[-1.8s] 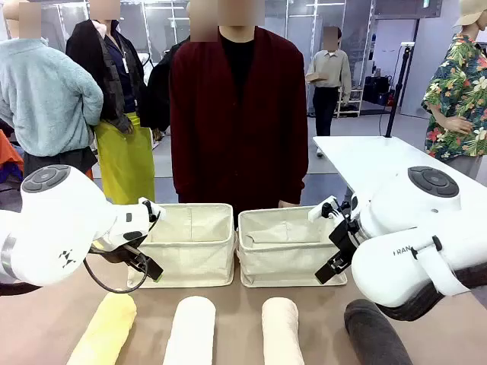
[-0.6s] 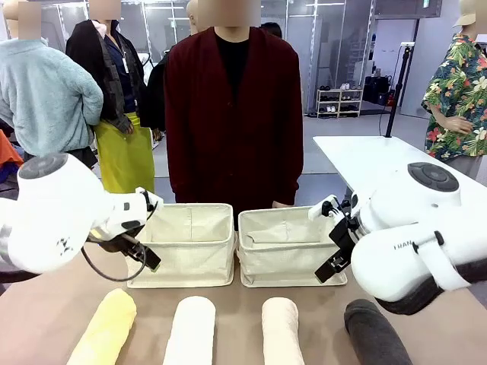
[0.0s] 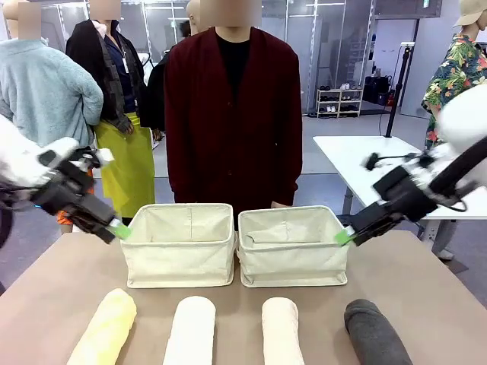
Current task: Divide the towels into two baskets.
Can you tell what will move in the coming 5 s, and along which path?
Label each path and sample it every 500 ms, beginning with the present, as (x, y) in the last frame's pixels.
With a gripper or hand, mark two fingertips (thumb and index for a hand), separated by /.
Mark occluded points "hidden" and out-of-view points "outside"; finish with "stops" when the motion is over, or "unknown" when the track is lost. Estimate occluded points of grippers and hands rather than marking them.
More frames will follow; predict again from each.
hand on the left: outside outside outside outside (198, 190)/(187, 199) (191, 196)/(180, 211) (184, 195)/(174, 212) (181, 196)/(173, 213) (184, 198)/(176, 216) (186, 201)/(179, 218) (187, 201)/(180, 219)
hand on the right: (272, 215)/(279, 226) (272, 215)/(279, 226) (275, 214)/(282, 225) (289, 216)/(295, 227) (296, 216)/(302, 227) (290, 215)/(296, 226) (277, 216)/(283, 227) (266, 217)/(273, 227) (271, 216)/(277, 227) (275, 216)/(281, 227) (277, 216)/(283, 227)
robot's left gripper: (133, 239)/(119, 241) (36, 208)/(44, 225) outside outside outside outside outside (48, 238)/(36, 248) (89, 260)/(65, 261) (95, 289)/(68, 286) (101, 313)/(73, 308)
robot's right gripper: (351, 245)/(333, 245) (451, 226)/(469, 198) outside stops

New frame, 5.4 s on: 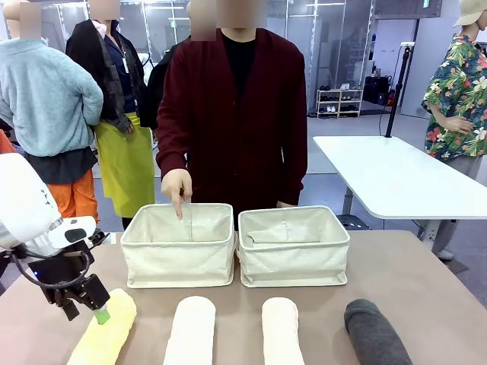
yellow rolled towel: (102, 334) (102, 334) (103, 334) (104, 334) (103, 333) (99, 328) (95, 323) (86, 305) (75, 282) (88, 267) (123, 232)
robot's left gripper: (105, 322)/(78, 317) (114, 335)/(86, 329) (115, 334)/(87, 328) (115, 336)/(87, 330) (115, 342)/(92, 337) (117, 345)/(101, 342) (115, 340)/(105, 338) (98, 303)/(91, 299) (85, 278)/(89, 270) (86, 279)/(90, 270) (121, 232)/(128, 223)

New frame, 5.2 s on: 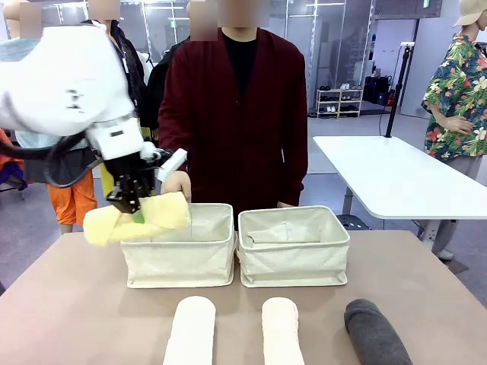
yellow rolled towel: (137, 218) (165, 212) (174, 221) (178, 231) (182, 242) (185, 248) stops
hand on the right: (277, 216)/(284, 227) (277, 216)/(284, 227) (279, 217)/(286, 227) (279, 217)/(286, 227) (279, 217)/(286, 227) (278, 217)/(285, 227) (277, 217)/(284, 227) (277, 217)/(284, 227) (277, 216)/(284, 227) (282, 216)/(289, 227) (285, 210)/(293, 222)
robot's left gripper: (143, 222)/(150, 213) (170, 215)/(176, 209) (173, 225)/(187, 211) (167, 229)/(183, 213) (164, 231)/(178, 214) (167, 230)/(182, 214) (159, 226)/(173, 209) (105, 236)/(119, 224) (26, 250)/(46, 249) outside outside

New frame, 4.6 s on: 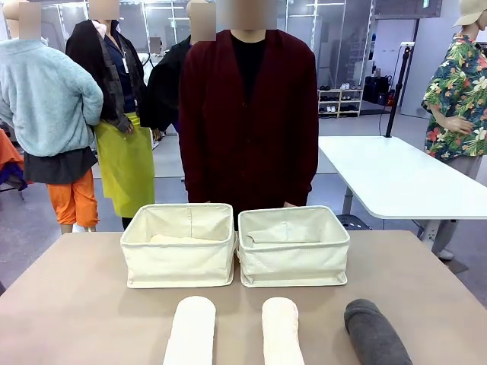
hand on the right: (284, 216)/(291, 227) (285, 208)/(293, 221) (287, 200)/(296, 216) (288, 192)/(299, 211) (281, 195)/(293, 212) stops
robot's right gripper: outside outside outside outside (446, 265)/(430, 236) (417, 277)/(388, 255) (397, 295)/(362, 279) (399, 315)/(361, 305) (393, 333)/(353, 327) (396, 346)/(357, 344) (389, 357)/(369, 357)

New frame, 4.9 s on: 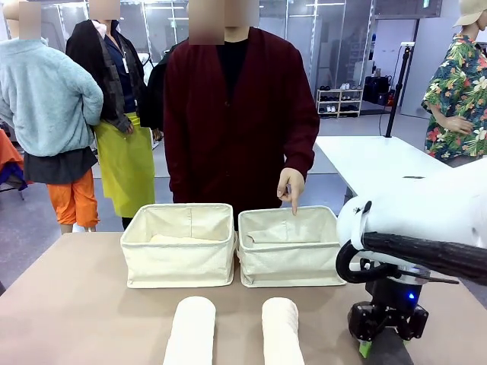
dark gray rolled towel: (381, 342) (384, 344) (387, 346) (397, 344) (396, 306) (374, 275) (353, 243) (324, 214) (291, 209) (291, 229) (287, 255)
hand on the right: (279, 196)/(294, 215) (279, 197)/(294, 216) (279, 197)/(294, 216) (279, 196)/(294, 215) (280, 197)/(295, 216) (281, 197)/(296, 216) (281, 197)/(296, 215) (281, 197)/(296, 215) (281, 196)/(295, 214) (281, 196)/(293, 212) (285, 207)/(294, 217)
robot's right gripper: (391, 356)/(367, 356) (389, 358)/(371, 357) (393, 361)/(375, 361) (400, 352)/(384, 356) (391, 308)/(386, 319) (357, 266)/(362, 279) (354, 261)/(358, 275) (312, 207)/(317, 217) (286, 213)/(290, 221) (286, 221)/(293, 234) (287, 217)/(296, 232)

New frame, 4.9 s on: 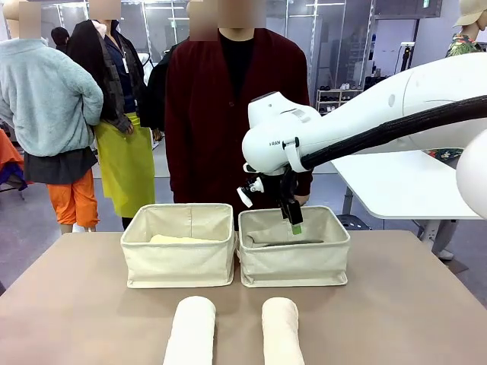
hand on the left: outside outside outside outside outside outside outside (209, 211)/(201, 221) (203, 206)/(194, 217) (194, 200)/(186, 214) (186, 194)/(177, 210)
hand on the right: (285, 207)/(294, 217) outside outside outside outside (279, 217)/(285, 227) (284, 217)/(291, 227) (289, 217)/(296, 227) (291, 217)/(298, 227) stops
robot's right gripper: (287, 219)/(296, 233) (286, 214)/(295, 229) (286, 216)/(295, 231) (287, 213)/(296, 229) (319, 205)/(328, 226) (395, 236)/(405, 254) outside outside outside stops

